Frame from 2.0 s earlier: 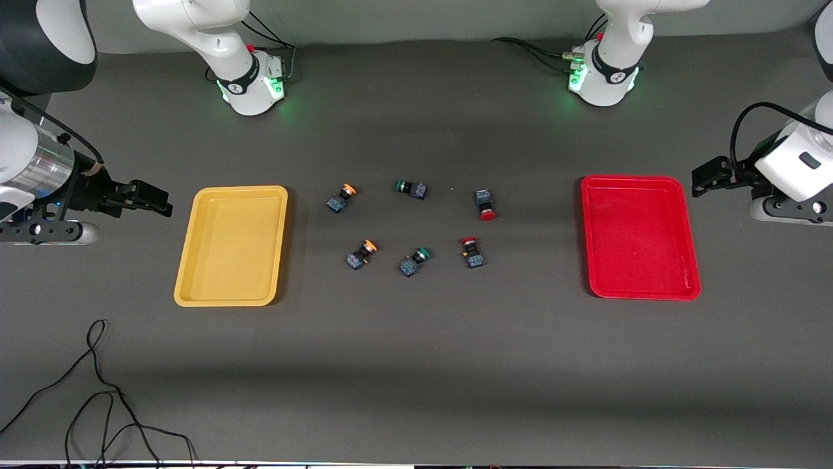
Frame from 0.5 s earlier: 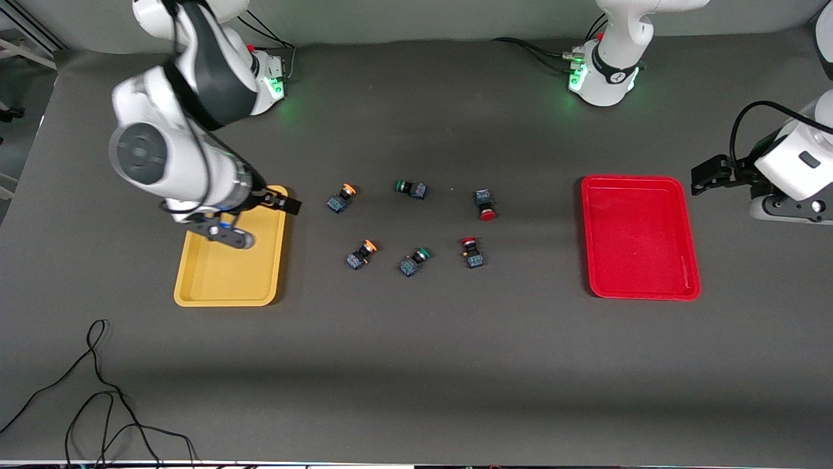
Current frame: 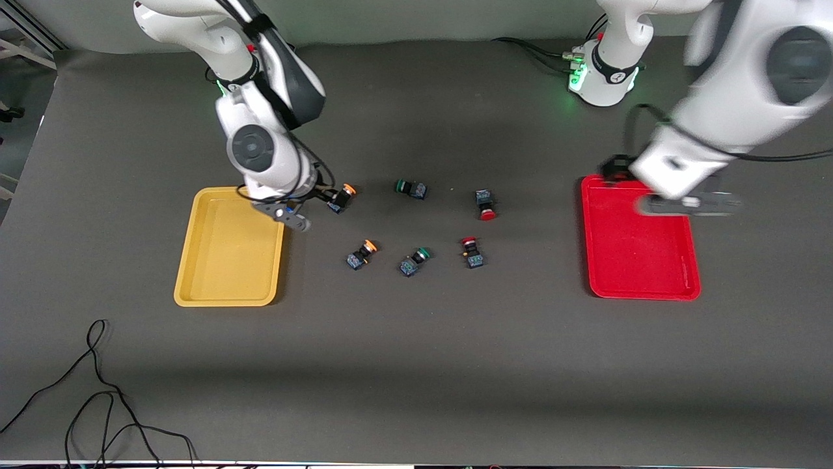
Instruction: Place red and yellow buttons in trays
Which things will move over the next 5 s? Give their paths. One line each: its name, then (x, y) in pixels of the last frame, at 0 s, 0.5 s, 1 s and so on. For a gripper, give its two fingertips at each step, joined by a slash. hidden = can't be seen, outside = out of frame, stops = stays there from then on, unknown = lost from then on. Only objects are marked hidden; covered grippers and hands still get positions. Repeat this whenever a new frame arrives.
yellow-capped push button: (341, 198) (341, 198) (341, 198) (342, 197) (324, 184) (256, 193) (225, 208) (234, 216) (237, 216) (237, 216) hidden
red-capped push button: (484, 205) (484, 205) (484, 205) (484, 205) hidden hidden hidden (614, 209) (612, 233) (614, 242) (617, 245)
robot's left gripper: (613, 184)/(664, 183) (496, 170)/(541, 167) (482, 179)/(521, 178) (472, 202)/(506, 202) (470, 205)/(502, 206) (477, 208)/(492, 208) (495, 209)/(513, 207) (616, 215)/(635, 214) (609, 238)/(626, 238) (609, 245)/(636, 247) (621, 239)/(662, 240)
robot's right gripper: (305, 186)/(337, 202) (312, 189)/(340, 203) (322, 195)/(349, 210) (330, 202)/(345, 210) (325, 191)/(337, 197) (237, 199)/(249, 204) (218, 212)/(231, 216) (221, 216)/(238, 221) (209, 222)/(238, 228) (242, 230)/(275, 242) (307, 253)/(340, 270)

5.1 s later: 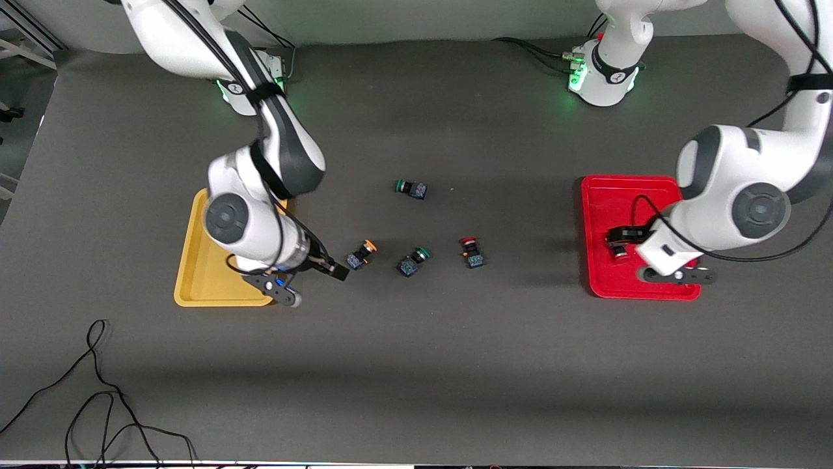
yellow-capped push button: (362, 254) (362, 254) (362, 253) (356, 248) (321, 234) (246, 230) (226, 257) (231, 260) (234, 263) (237, 266) (239, 268)
red-capped push button: (472, 251) (472, 251) (472, 251) hidden hidden (507, 240) (624, 227) (665, 235) (661, 235) (656, 236) (653, 236)
robot's left gripper: (616, 239)/(657, 240) (504, 247)/(542, 240) (466, 272)/(501, 263) (460, 271)/(490, 263) (471, 263)/(485, 259) (497, 251)/(513, 247) (628, 238)/(645, 237) (651, 245)/(666, 246) (661, 244)/(698, 248) (715, 222)/(764, 226) (698, 199)/(751, 205)
robot's right gripper: (310, 255)/(342, 273) (345, 251)/(370, 270) (344, 250)/(366, 266) (350, 255)/(361, 264) (330, 247)/(344, 255) (218, 238)/(236, 243) (221, 264)/(235, 267) (223, 266)/(238, 270) (212, 266)/(243, 272) (185, 269)/(220, 272) (142, 238)/(184, 235)

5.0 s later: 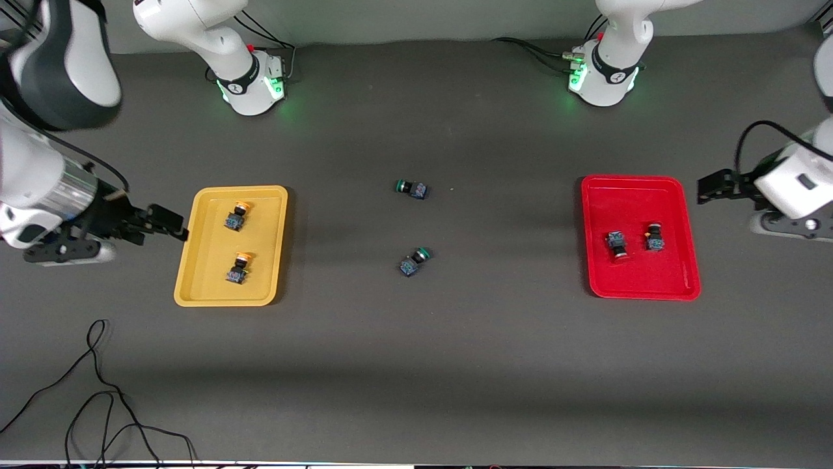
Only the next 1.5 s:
robot's right gripper: (144, 240)/(185, 236) (103, 213)/(153, 208) (100, 217)/(150, 213) (98, 221)/(149, 216)

